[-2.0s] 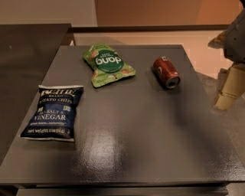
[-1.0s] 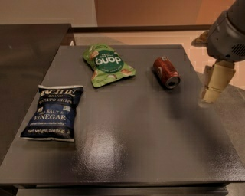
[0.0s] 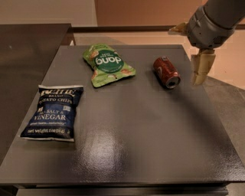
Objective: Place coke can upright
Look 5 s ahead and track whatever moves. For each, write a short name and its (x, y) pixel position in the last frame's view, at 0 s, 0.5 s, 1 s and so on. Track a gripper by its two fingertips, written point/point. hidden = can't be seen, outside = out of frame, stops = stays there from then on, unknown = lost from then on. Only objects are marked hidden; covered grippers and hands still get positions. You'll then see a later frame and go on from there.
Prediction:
robot gripper: (168, 33)/(196, 85) (159, 29)/(197, 78) (154, 30)/(201, 72) (155, 37)/(205, 70) (155, 45)/(207, 71) (153, 55)/(207, 76) (150, 65)/(205, 82) (146, 68)/(201, 85) (141, 69)/(196, 84) (144, 71)/(191, 83) (147, 73)/(186, 83)

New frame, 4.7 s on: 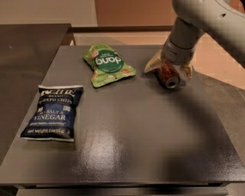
red coke can: (167, 72) (166, 72) (165, 72) (162, 67) (160, 63) (159, 60) (159, 61) (159, 63) (156, 65) (153, 65) (154, 63)
robot gripper: (145, 72)/(189, 83) (149, 74)/(184, 82) (152, 76)/(178, 82) (150, 69)/(174, 78) (147, 63)/(169, 75) (145, 57)/(164, 73) (147, 55)/(159, 72) (147, 55)/(153, 73) (145, 56)/(148, 71) (145, 56)/(144, 68) (148, 54)/(146, 64)

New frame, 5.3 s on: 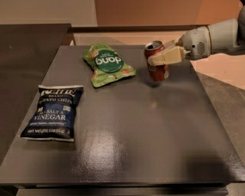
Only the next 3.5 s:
red coke can: (157, 61) (162, 59) (166, 59) (168, 61) (170, 63) stops
robot gripper: (151, 52)/(149, 60) (157, 50)/(154, 58) (161, 49)/(159, 57) (163, 51)/(161, 58) (165, 53)/(163, 61) (166, 54)/(164, 63) stops

